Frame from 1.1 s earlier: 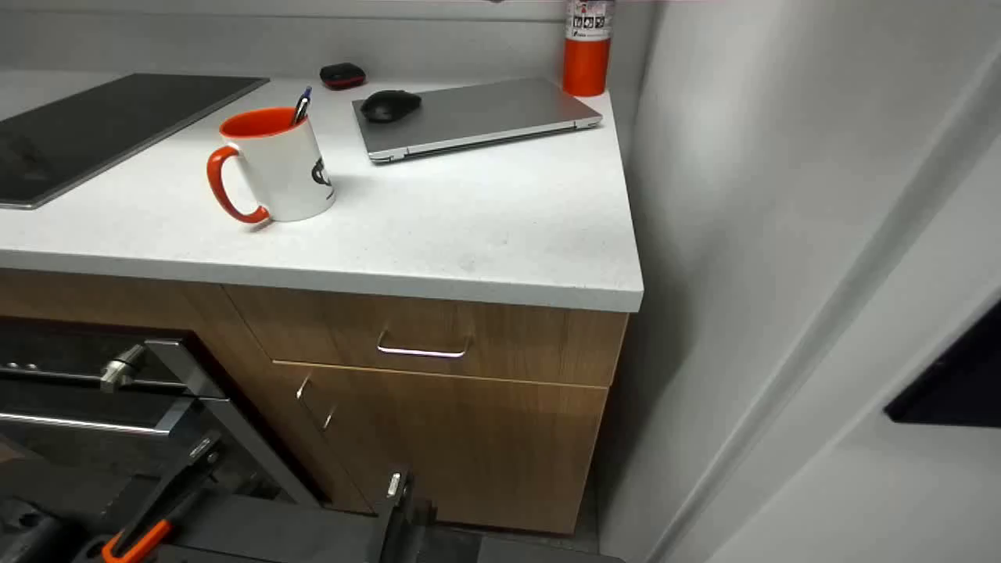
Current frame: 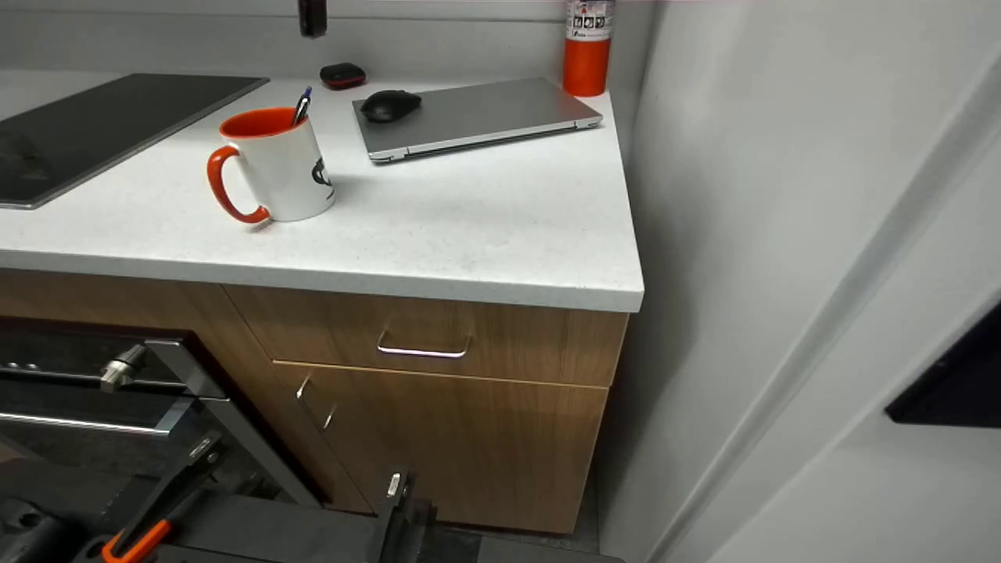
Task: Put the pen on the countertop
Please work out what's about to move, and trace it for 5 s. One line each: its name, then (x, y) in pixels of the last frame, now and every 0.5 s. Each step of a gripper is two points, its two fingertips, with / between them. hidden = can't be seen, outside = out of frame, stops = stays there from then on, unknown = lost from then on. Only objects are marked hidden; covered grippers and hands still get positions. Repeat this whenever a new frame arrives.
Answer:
black pen: (286, 147) (286, 147) (286, 147) (286, 147) (286, 147) (286, 147) (286, 147) (286, 147) (286, 145) (280, 112) (277, 42)
gripper: (313, 31)/outside (314, 42)/(191, 1) (328, 79)/(225, 51) (355, 109)/(272, 87) (357, 115)/(275, 93) (342, 120)/(259, 92) (337, 120)/(255, 89) (329, 115)/(281, 96) (313, 103)/(303, 99) (304, 72)/(294, 67) outside

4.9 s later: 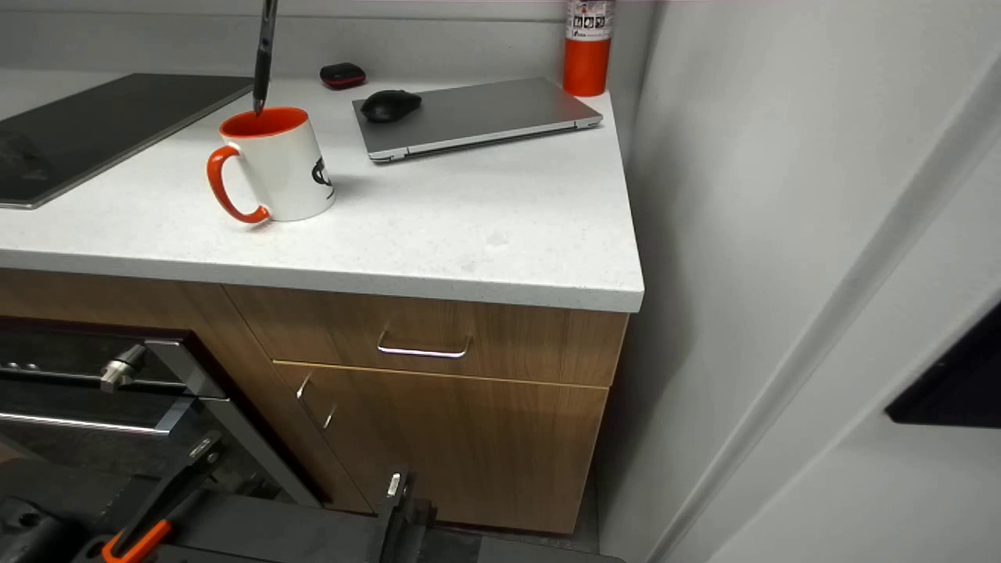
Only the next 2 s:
black pen: (266, 36) (353, 79) (400, 169) (393, 188) (397, 200)
gripper: outside outside (414, 115)/(403, 115) (424, 148)/(416, 147) (458, 139)/(424, 135)

